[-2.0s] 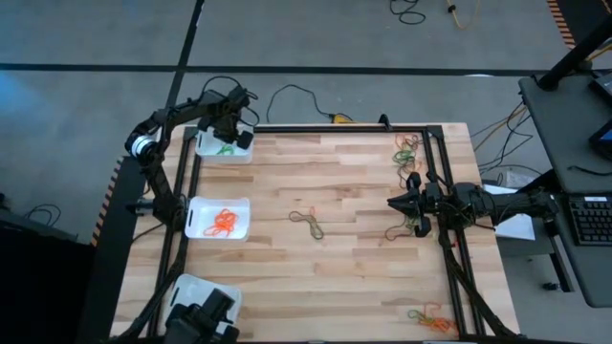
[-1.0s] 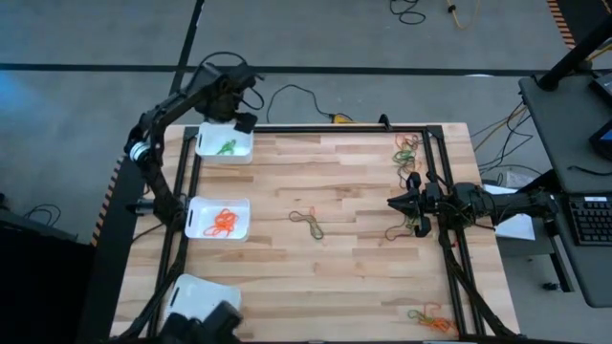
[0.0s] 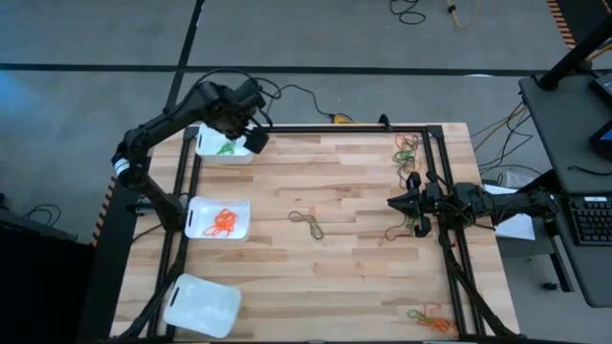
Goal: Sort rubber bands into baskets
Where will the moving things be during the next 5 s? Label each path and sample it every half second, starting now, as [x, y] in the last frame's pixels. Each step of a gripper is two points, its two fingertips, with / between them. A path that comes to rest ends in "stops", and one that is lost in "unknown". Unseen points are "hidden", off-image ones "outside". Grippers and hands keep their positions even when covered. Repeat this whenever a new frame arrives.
green rubber band: [308, 224] [308, 224] [308, 224] [308, 224] [308, 224] [308, 224] [308, 224] [308, 224] hidden [219, 143] [219, 144]
robot's left gripper: [236, 135]/[251, 144] [254, 132]/[267, 143] [300, 171]/[305, 188] [305, 202]/[306, 220] [309, 209]/[310, 225] [311, 218]/[312, 234] [310, 219]/[313, 225] [311, 224]/[312, 225] [292, 217]/[292, 217] [248, 138]/[248, 138] [218, 133]/[218, 133]

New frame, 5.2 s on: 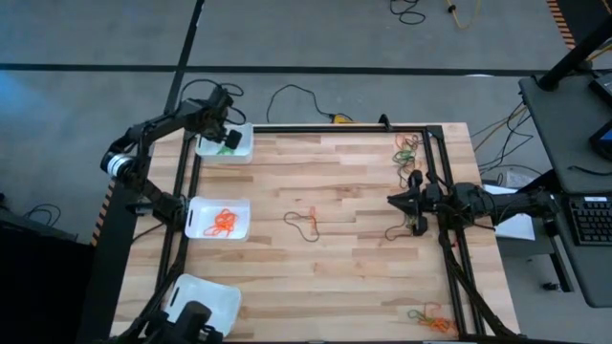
black rubber band: [302, 226] [302, 226] [302, 226] [302, 226] [302, 226] [302, 226] [301, 228] [249, 260] [209, 295] [211, 301] [212, 303]
robot's left gripper: [217, 138]/[217, 138] [213, 134]/[220, 137] [266, 147]/[272, 155] [300, 203]/[303, 211] [306, 212]/[308, 219] [306, 222]/[307, 223] [300, 233]/[300, 233] [251, 264]/[251, 264] [205, 293]/[205, 293] [210, 301]/[210, 301] [204, 293]/[205, 303]
robot's right gripper: [387, 200]/[387, 199] [389, 187]/[389, 185] [390, 182]/[391, 180] [391, 178]/[391, 176] [375, 184]/[376, 183] [368, 188]/[369, 186] [360, 196]/[361, 195] [339, 209]/[340, 207] [331, 220]/[332, 218] stops

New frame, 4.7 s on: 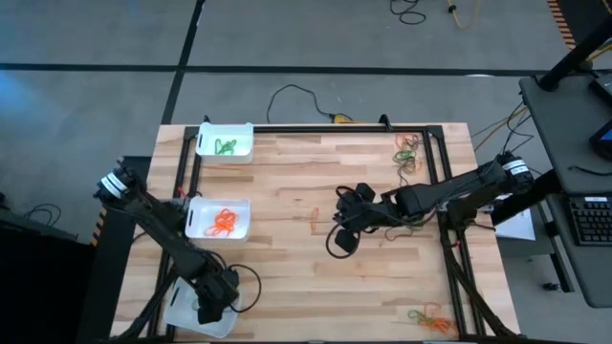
orange rubber band: [314, 220] [314, 220] [314, 220] [314, 220] hidden hidden hidden hidden [220, 226] [222, 223] [224, 221]
robot's left gripper: [209, 300]/[209, 303] [223, 280]/[222, 293] [289, 223]/[293, 235] [309, 218]/[317, 226] [312, 225]/[319, 231] [311, 226]/[311, 226] [286, 196]/[286, 196] [228, 211]/[228, 211] [222, 222]/[222, 222] [216, 215]/[224, 221] [258, 201]/[264, 213]
robot's right gripper: [333, 218]/[334, 216] [336, 216]/[336, 214] [338, 216]/[338, 214] [348, 219]/[351, 207] [347, 219]/[350, 207] [347, 220]/[351, 208] [348, 219]/[353, 208] [346, 228]/[350, 217] [358, 225]/[364, 216] [395, 217]/[405, 211] [405, 220]/[412, 216]

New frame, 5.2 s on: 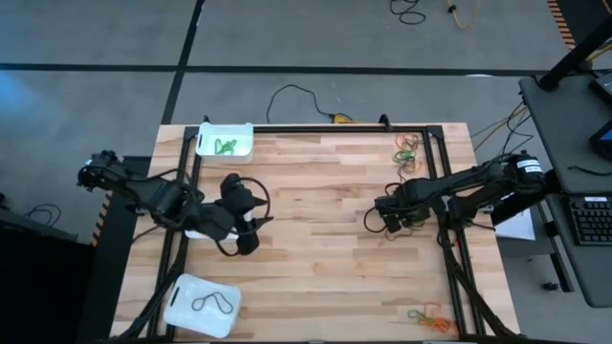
black rubber band: [411, 223] [411, 223] [395, 223] [394, 224] [393, 224] [368, 221] [342, 218] [333, 218] [333, 218] [333, 218] [326, 217]
orange rubber band: [409, 226] hidden [393, 220] [392, 221] [391, 222] [362, 219] hidden hidden hidden hidden hidden
robot's left gripper: [268, 203]/[273, 216] [263, 214]/[267, 228] [253, 201]/[258, 215] [248, 201]/[253, 214] [250, 204]/[255, 218] [242, 191]/[248, 204] [239, 187]/[245, 200] [239, 192]/[246, 204] [240, 192]/[246, 205] [240, 201]/[245, 213] [239, 202]/[244, 214]
robot's right gripper: [409, 222]/[414, 220] [403, 227]/[404, 226] [353, 214]/[353, 214] [376, 218]/[379, 216] [381, 226]/[386, 222] [359, 222]/[359, 222] [313, 219]/[313, 219] [312, 217]/[313, 215] [306, 217]/[307, 213] [307, 217]/[307, 210] [302, 213]/[302, 212]

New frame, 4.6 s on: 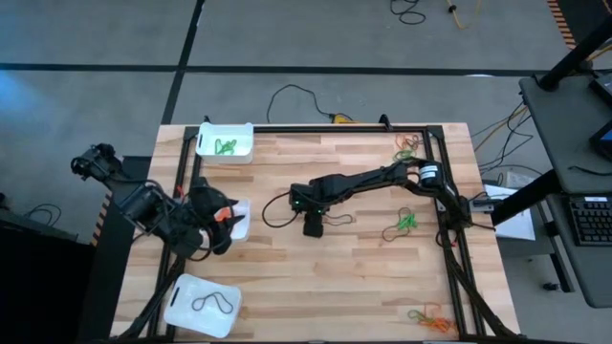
black rubber band: [333, 218] [324, 216] [315, 218] [312, 221] [312, 221] [312, 221] [312, 221] [312, 221] [312, 221] [304, 224] [289, 231]
robot's left gripper: [239, 203]/[244, 215] [239, 202]/[244, 214] [239, 202]/[244, 214] [238, 200]/[244, 212] [238, 200]/[244, 212] [245, 204]/[251, 216] [276, 241]/[278, 254] [300, 233]/[303, 242] [312, 229]/[314, 237] [317, 231]/[319, 237] [314, 234]/[314, 234]
robot's right gripper: [308, 217]/[309, 211] [298, 211]/[298, 211] [293, 229]/[293, 228] [298, 236]/[298, 236] [298, 213]/[298, 209] [320, 224]/[320, 214] [345, 217]/[346, 207] [338, 211]/[340, 202] [352, 233]/[354, 226] [356, 237]/[357, 231] [357, 240]/[358, 235]

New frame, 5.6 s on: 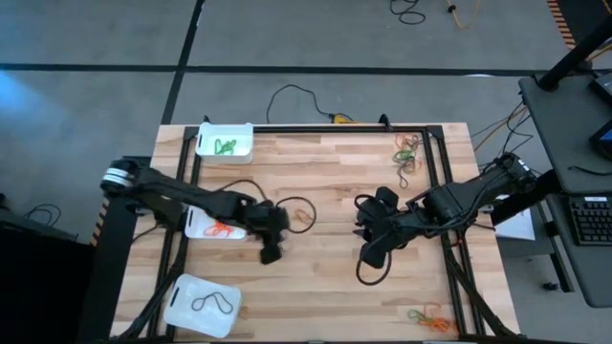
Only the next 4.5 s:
black rubber band: [271, 239] [217, 287] [208, 302] stops
robot's left gripper: [282, 241]/[282, 241] [218, 292]/[218, 292] [192, 310]/[192, 310] [212, 296]/[212, 296] [214, 285]/[216, 295] [258, 220]/[262, 231] [285, 197]/[294, 210] [293, 203]/[302, 214] [294, 209]/[297, 212] [289, 208]/[289, 208]
robot's right gripper: [354, 231]/[355, 226] [342, 222]/[343, 217] [337, 221]/[338, 217] [337, 225]/[338, 219] [335, 211]/[337, 204] [335, 202]/[339, 192] [350, 221]/[356, 209] [351, 225]/[356, 212] stops

